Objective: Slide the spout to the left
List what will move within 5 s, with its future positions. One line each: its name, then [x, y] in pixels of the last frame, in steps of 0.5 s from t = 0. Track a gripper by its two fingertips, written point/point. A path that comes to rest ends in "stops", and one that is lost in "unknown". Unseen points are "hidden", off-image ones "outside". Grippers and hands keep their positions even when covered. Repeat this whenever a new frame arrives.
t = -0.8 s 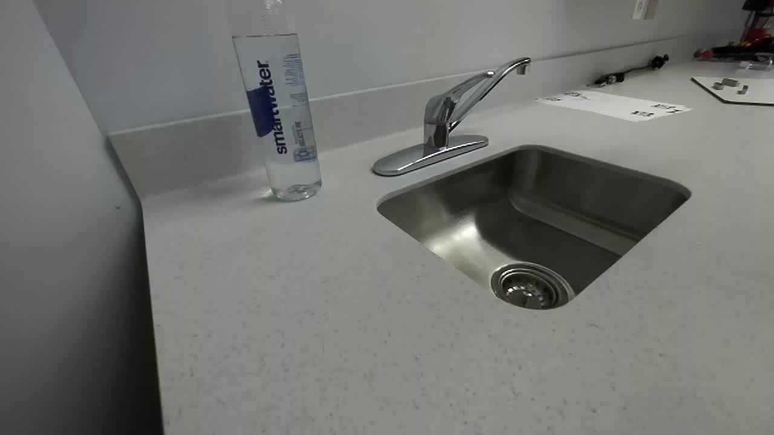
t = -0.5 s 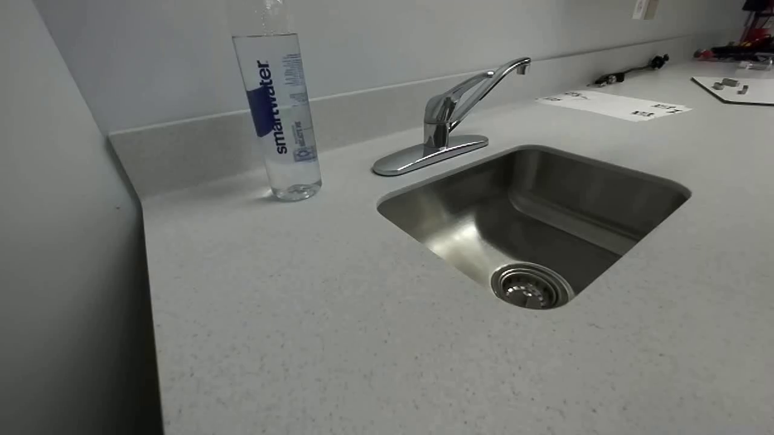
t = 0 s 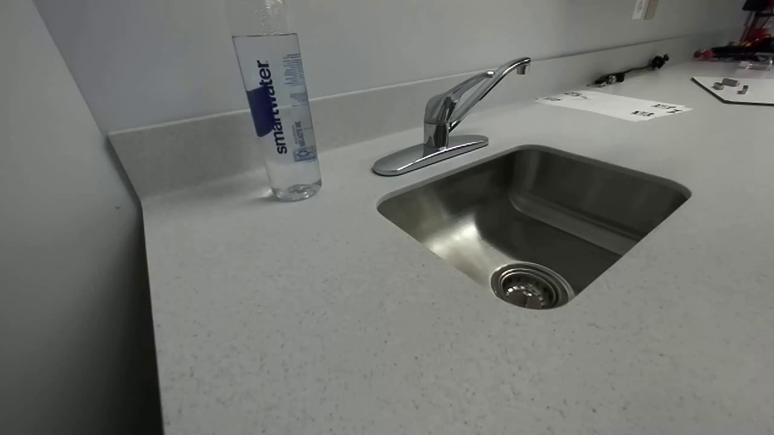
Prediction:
gripper: outside/[758, 10] outside/[757, 10] [745, 13]/[701, 25] [636, 52]/[587, 62] [610, 65]/[561, 76] [610, 61]/[561, 71] [583, 38]/[533, 41] [529, 42]/[483, 38] [501, 56]/[457, 52] [500, 72]/[456, 68] [513, 75]/[469, 76]

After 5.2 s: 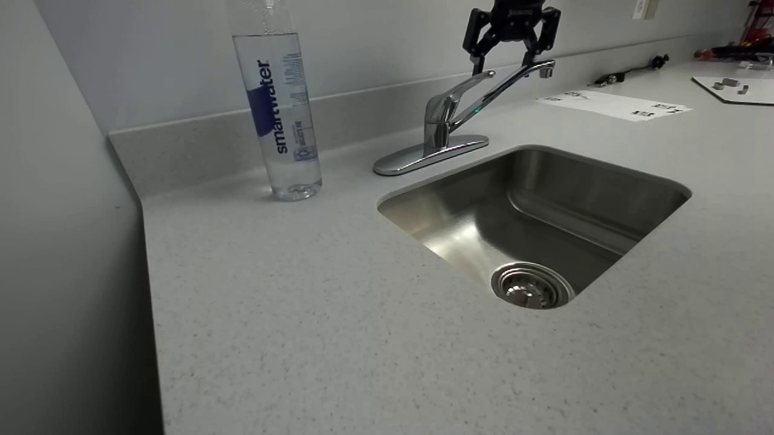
chrome faucet spout: [498, 92] [506, 93] [511, 94] [513, 95] [512, 96] [502, 101] [477, 109] [465, 112] stops
gripper: [523, 76]/[478, 80] [550, 81]/[508, 89] [570, 90]/[536, 101] [565, 94]/[535, 108] [560, 96]/[533, 111] [530, 104]/[503, 116] [493, 113]/[465, 127] [476, 120]/[447, 137] [498, 100]/[472, 113] [551, 70]/[532, 74] [590, 31]/[576, 23]

